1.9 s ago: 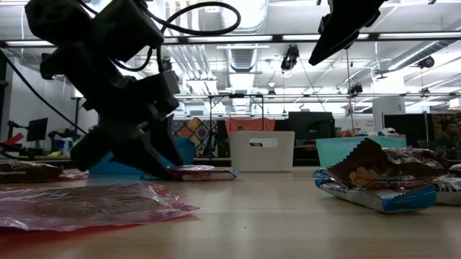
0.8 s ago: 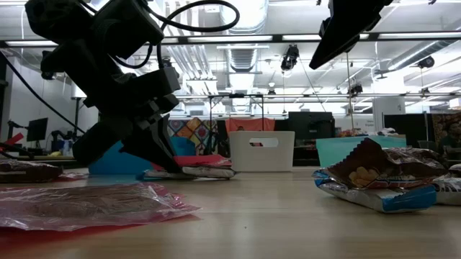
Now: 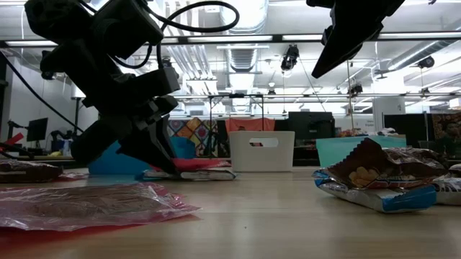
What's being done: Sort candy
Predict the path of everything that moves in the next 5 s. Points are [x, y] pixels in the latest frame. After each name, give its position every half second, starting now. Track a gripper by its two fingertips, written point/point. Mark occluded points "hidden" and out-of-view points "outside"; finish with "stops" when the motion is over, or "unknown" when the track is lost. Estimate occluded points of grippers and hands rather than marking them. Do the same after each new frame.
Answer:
red snack packet: [192, 165] [191, 166] [188, 166] [181, 164] [177, 164] [177, 167] [178, 168] [180, 161] [189, 124] [219, 77] [233, 76]
silver and blue snack bar: [204, 176] [204, 176] [203, 176] [198, 175] stops
robot's left gripper: [175, 166]/[173, 168] [173, 167]/[170, 171] [172, 168]/[170, 171] [167, 161]/[167, 161] [161, 169]/[160, 170] [161, 168]/[159, 169] [162, 166]/[158, 170] [159, 168]/[159, 168] [168, 131]/[168, 131] [202, 77]/[202, 77] [212, 80]/[212, 80]
robot's right gripper: [318, 71]/[315, 76] [317, 70]/[315, 76] [316, 69]/[314, 75] [316, 69]/[313, 75] [316, 71]/[314, 77] [316, 71]/[314, 77] [316, 71]/[314, 77] [316, 71]/[314, 77] [312, 72]/[310, 78] [263, 40]/[262, 45] [257, 55]/[254, 62]

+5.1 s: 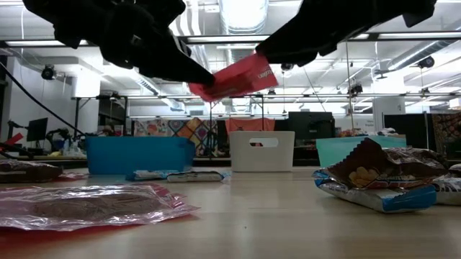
red snack packet: [235, 78] [194, 168] [194, 168] [194, 168] [200, 170] [209, 173] [207, 172] [208, 172] [215, 162] [228, 138] [259, 112]
robot's left gripper: [212, 80]/[212, 80] [206, 94]/[206, 94] [179, 133]/[179, 133] [176, 160]/[176, 160] [175, 133]/[175, 133] [173, 89]/[173, 89] [173, 94]/[173, 94] [175, 78]/[175, 78] [174, 75]/[174, 75] [175, 73]/[175, 73] [176, 67]/[176, 67]
robot's right gripper: [257, 52]/[254, 60] [267, 76]/[265, 83] [230, 120]/[235, 122] [193, 137]/[205, 137] [188, 162]/[201, 159] [193, 170]/[200, 169] [201, 149]/[207, 147] [204, 166]/[210, 159] [208, 179]/[212, 175] [211, 169]/[211, 169] [255, 107]/[255, 108]

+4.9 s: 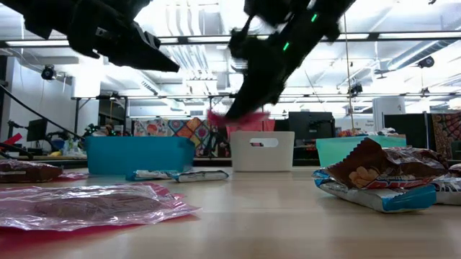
red snack packet: [238, 118] [327, 112] [361, 131] [357, 136] hidden hidden hidden hidden hidden hidden hidden
silver and blue snack bar: [201, 176] [201, 176] [201, 176] [201, 176] [201, 176] [201, 176] [201, 176] [202, 174] [205, 159] [215, 119] [212, 173]
robot's left gripper: [176, 68]/[176, 68] [177, 67]/[177, 67] [179, 65]/[179, 65] [178, 67]/[178, 67] [167, 83]/[167, 83] [184, 123]/[183, 122] [199, 162]/[200, 165] [192, 174]/[193, 178] [194, 168]/[194, 169] [219, 73]/[219, 73] [229, 76]/[229, 76]
robot's right gripper: [234, 114]/[234, 114] [331, 111]/[332, 111] [349, 132]/[351, 132] [342, 124]/[350, 126] [324, 88]/[329, 92] [330, 75]/[333, 80] [329, 75]/[331, 80] [328, 92]/[331, 96] [328, 94]/[330, 97] [328, 94]/[330, 97] [313, 89]/[315, 93]

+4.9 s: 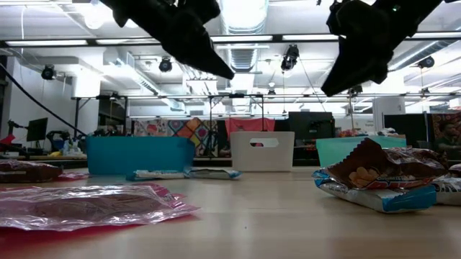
silver and blue snack bar: [212, 173] [212, 173] [212, 173] [212, 173] [209, 173] [233, 124] [258, 75] [258, 102] [259, 130] [259, 146] hidden
robot's left gripper: [230, 75]/[230, 75] [222, 52]/[222, 51] [199, 6]/[199, 4] [189, 9]/[189, 7] [188, 16]/[187, 15] [185, 20]/[185, 19] [175, 29]/[174, 27] [169, 38]/[168, 37] [165, 42]/[164, 40] [150, 47]/[150, 45] [123, 84]/[122, 81]
robot's right gripper: [323, 91]/[325, 95] [261, 99]/[264, 101] [221, 137]/[234, 136] [207, 176]/[222, 172] [211, 179]/[216, 178] [220, 111]/[222, 113] [257, 78]/[259, 79] [256, 117]/[257, 116] [251, 124]/[255, 122] [259, 95]/[264, 99] [280, 48]/[279, 61]

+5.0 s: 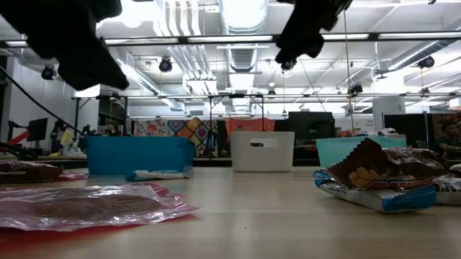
red and clear snack packet: [90, 208] [90, 208] [90, 208] [86, 206] [90, 204] [78, 202] [99, 106] [215, 35] [254, 48] [257, 50] [263, 54]
red and clear snack packet: [85, 198] [85, 198] [85, 198] [81, 194] [81, 193] [71, 193] [62, 201] stops
robot's left gripper: [123, 84]/[122, 81] [96, 119]/[89, 117] [60, 138]/outside [60, 181]/outside [59, 220]/outside [10, 222]/[4, 224] [65, 104]/[65, 104] [199, 27]/[199, 27] [242, 38]/[242, 38] [248, 43]/[248, 43] [239, 52]/[238, 46]
robot's right gripper: [280, 48]/[279, 61] [335, 29]/[322, 51] [347, 8]/[331, 35] [350, 6]/[334, 34] [346, 9]/[331, 35] [347, 13]/[331, 38] [342, 47]/[327, 63] outside/[279, 6] [271, 37]/[264, 37] [264, 68]/[263, 67] [269, 66]/[269, 66]

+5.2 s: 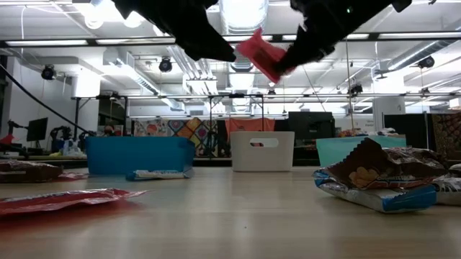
red and clear snack packet: [265, 55] [315, 98] [355, 130] [358, 136] hidden hidden hidden hidden hidden hidden hidden
silver and blue snack bar: [341, 175] [341, 175] [341, 175] [341, 175] [341, 175] [341, 175] [341, 175] [342, 173] [343, 172] [325, 154] [272, 102]
robot's left gripper: [232, 57]/[230, 52] [207, 56]/[206, 53] [201, 58]/[199, 56] [200, 60]/[198, 57] [197, 63]/[196, 60] [191, 73]/[190, 69] [197, 67]/[196, 60] [198, 66]/[196, 58] [198, 65]/[195, 56] [198, 64]/[196, 56] [163, 90]/[160, 83]
robot's right gripper: [277, 72]/[277, 72] [356, 125]/[356, 125] [371, 134]/[371, 134] [368, 141]/[369, 141] [360, 136]/[369, 135] [339, 111]/[341, 113] [347, 115]/[339, 115] [352, 151]/[340, 146] [354, 175]/[345, 170] [338, 157]/[337, 156] [268, 96]/[268, 95]

